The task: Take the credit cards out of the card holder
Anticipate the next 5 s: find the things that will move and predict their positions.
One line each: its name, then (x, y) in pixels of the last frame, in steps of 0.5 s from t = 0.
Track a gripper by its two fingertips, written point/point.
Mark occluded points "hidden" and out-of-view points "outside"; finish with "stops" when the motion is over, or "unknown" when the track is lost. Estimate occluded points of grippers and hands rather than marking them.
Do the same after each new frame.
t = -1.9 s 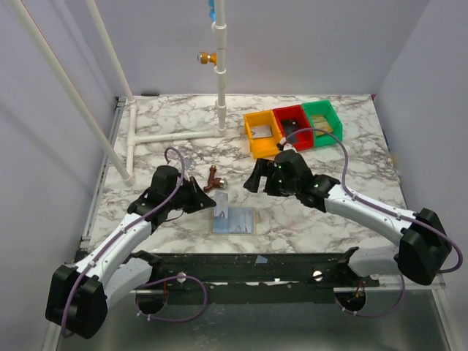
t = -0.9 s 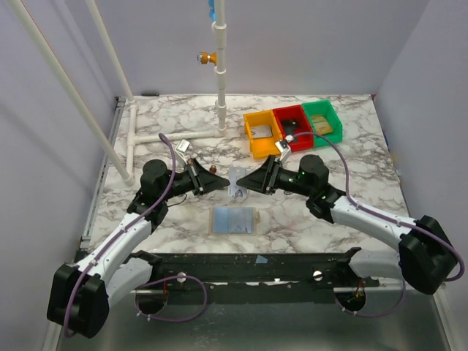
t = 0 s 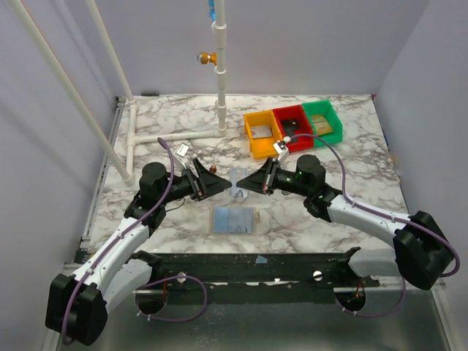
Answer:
silver credit card: (238, 183) (250, 152) (256, 127) (260, 127) (260, 129) (260, 130) (261, 134) stops
robot's left gripper: (223, 189)/(231, 182) (212, 193)/(225, 188) (207, 198)/(223, 195) (205, 198)/(221, 196) (204, 201)/(219, 199) (203, 200)/(218, 199) (203, 200)/(218, 199) (203, 198)/(219, 196) (199, 202)/(216, 196) (198, 215)/(213, 208) (206, 217)/(215, 213)
robot's right gripper: (238, 183)/(238, 183) (252, 153)/(252, 153) (254, 125)/(254, 125) (262, 120)/(262, 120) (262, 123)/(262, 123) (260, 120)/(261, 126) (258, 117)/(260, 126) (258, 105)/(266, 124) (258, 144)/(274, 157) (252, 179)/(273, 185) (247, 203)/(270, 204)

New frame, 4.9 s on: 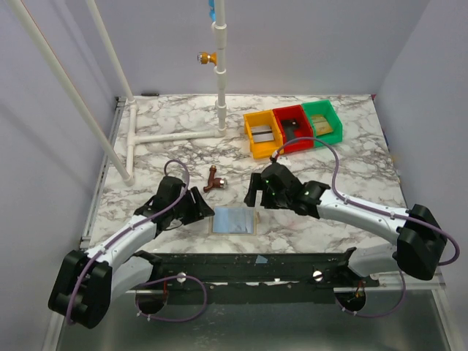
beige card holder with blue sleeves: (234, 220) (234, 220) (234, 220) (235, 219) (243, 213) stops
robot's left gripper: (205, 216)/(214, 212) (207, 218)/(216, 214) (208, 217)/(216, 213) (211, 217)/(215, 215) (213, 217)/(217, 216) (210, 212)/(213, 211) (204, 212)/(208, 211) (203, 212)/(207, 210) (203, 206)/(208, 205) (197, 195)/(217, 191) (190, 180)/(212, 179)
robot's right gripper: (246, 199)/(269, 201) (251, 211)/(269, 211) (257, 216)/(263, 215) (260, 209)/(260, 209) (258, 196)/(258, 196) (238, 204)/(238, 204) (223, 209)/(223, 209) (210, 212)/(230, 210) (209, 203)/(232, 201) (230, 184)/(254, 183) (261, 172)/(284, 173)

